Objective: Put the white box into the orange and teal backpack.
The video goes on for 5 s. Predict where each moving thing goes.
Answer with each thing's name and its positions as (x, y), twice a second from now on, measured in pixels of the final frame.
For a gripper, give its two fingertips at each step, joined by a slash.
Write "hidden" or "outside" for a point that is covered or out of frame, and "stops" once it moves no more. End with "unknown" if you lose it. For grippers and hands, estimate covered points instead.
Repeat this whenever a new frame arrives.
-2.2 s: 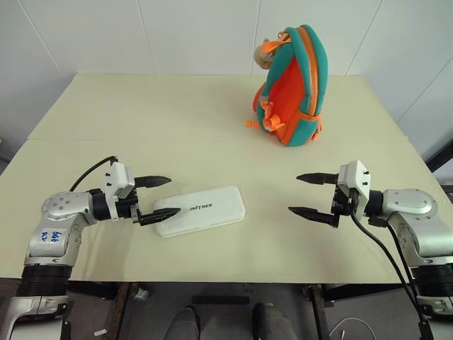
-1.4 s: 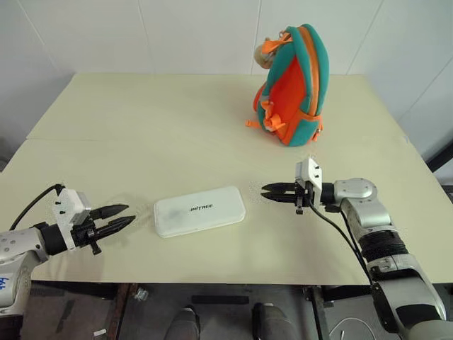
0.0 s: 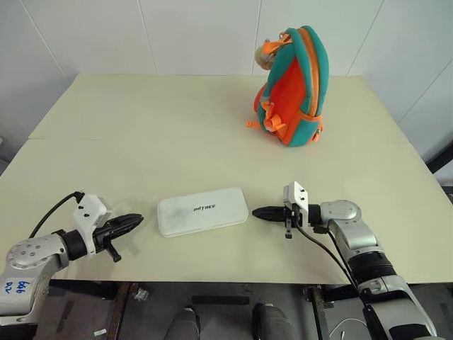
white box: (201, 211) (213, 211) (227, 210) (233, 210) (233, 210) (233, 210) (225, 210) (215, 209) (205, 207) (198, 206) (197, 204)
left gripper: (142, 215)/(144, 218) (160, 213)/(162, 216) (180, 208)/(181, 212) (178, 206)/(184, 216) (176, 196)/(176, 205) (189, 197)/(183, 204) (201, 201)/(195, 209) (201, 203)/(195, 209) (192, 206)/(188, 210) (184, 209)/(182, 212) (184, 207)/(181, 211)
right gripper: (252, 211)/(252, 214) (260, 212)/(260, 214) (273, 215)/(273, 218) (288, 209)/(286, 220) (290, 203)/(285, 224) (279, 206)/(274, 229) (268, 206)/(263, 231) (279, 177)/(268, 200) (305, 130)/(285, 149) (325, 91)/(299, 106) (315, 90)/(298, 103)

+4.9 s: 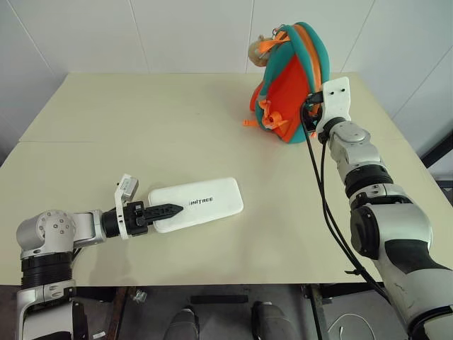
white box: (196, 205) (200, 203) (206, 199) (212, 198) (216, 199) (211, 198) (201, 196) (184, 194) (151, 186) (168, 153) (190, 165)
orange and teal backpack: (292, 85) (282, 86) (330, 104) (361, 129) (364, 131) (355, 128) (349, 124) (314, 133) (276, 172) (277, 166) (274, 166)
left gripper: (183, 208)/(180, 211) (187, 207)/(184, 210) (193, 203)/(190, 207) (199, 201)/(195, 205) (202, 203)/(198, 207) (198, 202)/(194, 206) (188, 201)/(185, 204) (172, 200)/(169, 203) (142, 197)/(138, 199) (154, 171)/(150, 173) (181, 164)/(186, 180)
right gripper: (318, 88)/(298, 102) (305, 99)/(299, 107) (362, 125)/(352, 131) (384, 162)/(374, 169) (400, 174)/(369, 189) (328, 152)/(304, 165) (302, 115)/(280, 123) (279, 137)/(260, 144) (280, 196)/(265, 221) (277, 187)/(264, 207) (272, 188)/(258, 207)

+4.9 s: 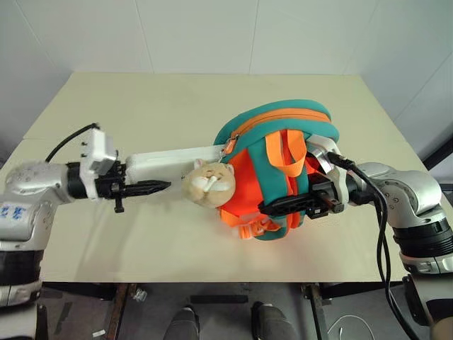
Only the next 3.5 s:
orange and teal backpack: (274, 166) (274, 162) (275, 164) (271, 164) (269, 164) (262, 165) stops
left gripper: (166, 167)/(171, 184) (244, 149)/(245, 164) (255, 145)/(250, 171) (201, 147)/(202, 184) (190, 148)/(197, 184) (163, 145)/(172, 166) (188, 172)/(196, 189) (177, 195)/(184, 220)
right gripper: (273, 190)/(259, 209) (268, 182)/(254, 199) (263, 186)/(249, 203) (262, 186)/(249, 203) (260, 186)/(247, 203) (258, 189)/(246, 207) (257, 191)/(244, 207) (282, 183)/(274, 202)

